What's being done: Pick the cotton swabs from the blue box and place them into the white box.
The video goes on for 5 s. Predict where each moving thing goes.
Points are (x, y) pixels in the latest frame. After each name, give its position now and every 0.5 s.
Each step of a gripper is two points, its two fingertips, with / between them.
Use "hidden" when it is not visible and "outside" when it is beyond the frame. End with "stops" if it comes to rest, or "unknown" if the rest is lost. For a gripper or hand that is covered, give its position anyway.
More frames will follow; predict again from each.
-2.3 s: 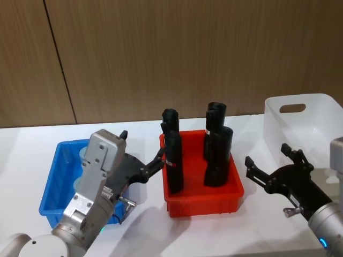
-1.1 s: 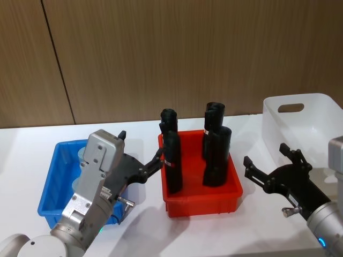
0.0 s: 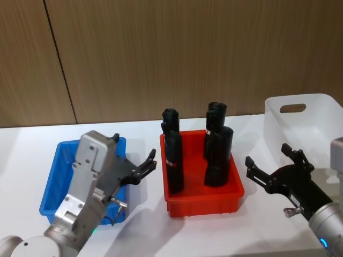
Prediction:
blue-lidded cotton swab jar: hidden hidden hidden (87, 191) (87, 191) (87, 190) (86, 190) (94, 176) (105, 158) (116, 140) (143, 132)
left gripper: (117, 135)/(154, 151) (94, 147)/(131, 157) (83, 153)/(118, 161) (75, 161)/(109, 165) (72, 169)/(105, 172) (69, 176)/(100, 179) (73, 182)/(97, 184) (82, 167)/(105, 171) (92, 147)/(115, 154) (103, 127)/(126, 137) (130, 117)/(152, 130)

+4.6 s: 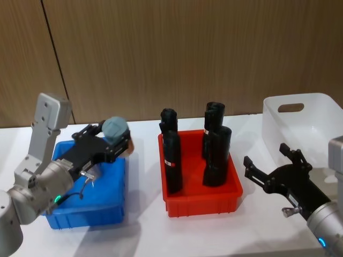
blue-lidded cotton swab jar: (118, 137) (150, 131) (176, 133) (190, 134) (192, 134) stops
left gripper: (105, 123)/(128, 133) (136, 115)/(158, 130) (164, 114)/(184, 130) (180, 114)/(198, 130) (183, 114)/(201, 130) (184, 114)/(201, 130) (184, 114)/(202, 130) (185, 114)/(202, 130) (186, 114)/(204, 130) (186, 114)/(203, 129) (184, 114)/(201, 129)
right gripper: (246, 159)/(283, 146) (246, 159)/(283, 146) (248, 159)/(285, 146) (247, 159)/(284, 146) (238, 160)/(274, 144) (221, 163)/(253, 142) (207, 163)/(234, 141) (197, 160)/(225, 138) (191, 155)/(219, 133) (185, 152)/(211, 133) (182, 147)/(205, 134)

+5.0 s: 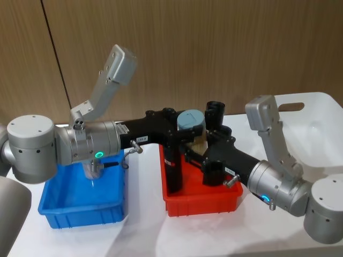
blue-lidded cotton swab jar: (192, 134) (191, 132) (193, 131) (217, 132) (251, 129) (286, 124) (321, 119) (319, 145) (312, 165) stops
right gripper: (182, 147)/(205, 134) (181, 148)/(203, 134) (185, 149)/(204, 134) (209, 147)/(229, 135) (241, 141)/(263, 131) (274, 132)/(298, 124) (308, 124)/(333, 118) (316, 122)/(342, 116) stops

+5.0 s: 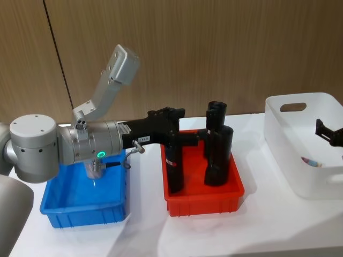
left gripper: (183, 112)/(206, 133) (178, 115)/(202, 136) (166, 121)/(192, 142) (153, 125)/(183, 146) (142, 128)/(175, 150) (132, 131)/(167, 150) (125, 132)/(162, 150) stops
right gripper: (318, 122)/(342, 115) (308, 126)/(342, 118) (282, 139)/(317, 129) (258, 152)/(294, 141) (249, 158)/(286, 146) (248, 159)/(285, 146) (246, 159)/(282, 146) (242, 160)/(277, 146) (236, 154)/(267, 140) (228, 147)/(255, 134) (217, 142)/(242, 128)

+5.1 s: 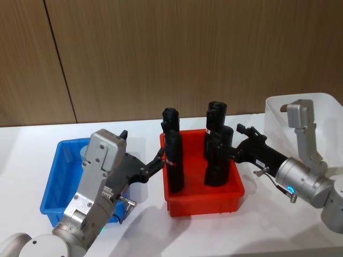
black garbage bag roll: (218, 156) (218, 156) (218, 156) (218, 156) (218, 156) (218, 156) (218, 156) (223, 147) (237, 125) (251, 103) (271, 101)
right gripper: (215, 141)/(240, 127) (211, 139)/(234, 124) (210, 136)/(233, 122) (210, 136)/(233, 122) (210, 137)/(233, 123) (210, 138)/(231, 126) (211, 138)/(229, 128) (217, 129)/(233, 121) (233, 108)/(249, 99) (248, 86)/(265, 77) (268, 72)/(286, 63)

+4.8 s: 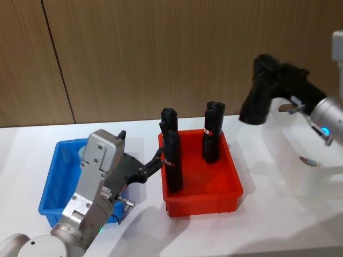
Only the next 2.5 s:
blue-lidded cotton swab jar: (313, 165) (311, 163) (310, 161) (310, 160) stops
black garbage bag roll: (260, 90) (286, 117) (313, 145) hidden hidden hidden
right gripper: (258, 73)/(274, 64) (284, 70)/(303, 62) (311, 66)/(332, 59) (322, 64)/(342, 58) stops

